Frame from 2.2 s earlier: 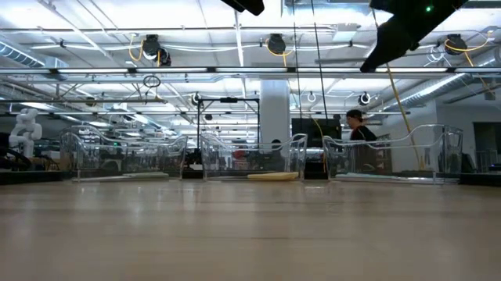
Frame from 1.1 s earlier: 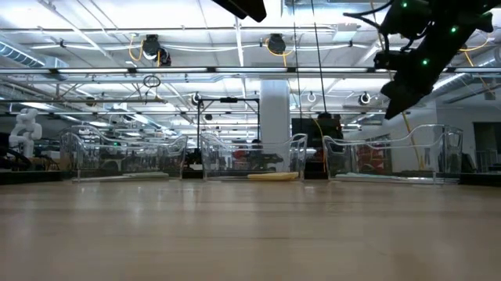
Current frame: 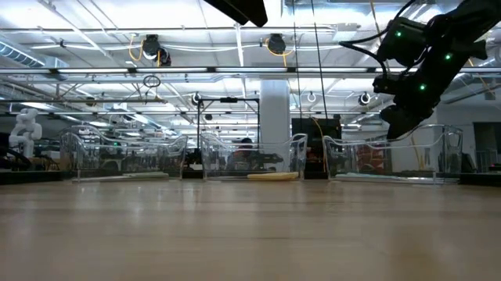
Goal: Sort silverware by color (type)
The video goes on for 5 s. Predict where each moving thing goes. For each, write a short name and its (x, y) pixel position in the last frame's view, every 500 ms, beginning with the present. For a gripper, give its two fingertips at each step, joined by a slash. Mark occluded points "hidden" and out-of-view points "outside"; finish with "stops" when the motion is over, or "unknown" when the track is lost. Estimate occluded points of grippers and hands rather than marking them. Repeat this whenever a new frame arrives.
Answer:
robot's left gripper: (247, 23)/(263, 25) (247, 23)/(263, 26) (247, 26)/(263, 28) (247, 26)/(264, 28) (253, 11)/(259, 23) (275, 64)/(276, 66) (263, 63)/(265, 63) (233, 87)/(235, 87) (231, 88)/(232, 88) (204, 96)/(204, 96) (178, 88)/(178, 86)
robot's right gripper: (385, 140)/(386, 138) (373, 141)/(374, 140) (369, 152)/(371, 151) (371, 157)/(373, 155) (359, 120)/(365, 117) (363, 66)/(361, 70) (377, 71)/(377, 71) (377, 94)/(377, 94) (383, 111)/(383, 111) (388, 108)/(388, 108) (392, 107)/(391, 107)

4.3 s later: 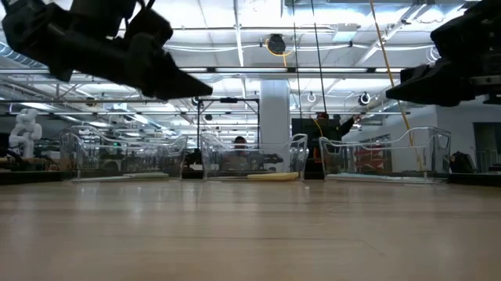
robot's left gripper: (213, 90)/(213, 89) (187, 91)/(186, 89) (166, 94)/(165, 93) (158, 89)/(157, 88) (150, 86)/(149, 85) (142, 85)/(141, 84) (124, 71)/(121, 69) (118, 67)/(115, 65) (120, 81)/(117, 79) (122, 77)/(119, 75) (121, 65)/(118, 63)
robot's right gripper: (386, 107)/(386, 107) (391, 107)/(391, 107) (393, 105)/(393, 105) (395, 110)/(395, 110) (396, 81)/(396, 81) (391, 82)/(391, 82) (390, 89)/(390, 89) (389, 92)/(389, 92) (389, 82)/(389, 82) (395, 72)/(395, 72) (395, 74)/(395, 74)

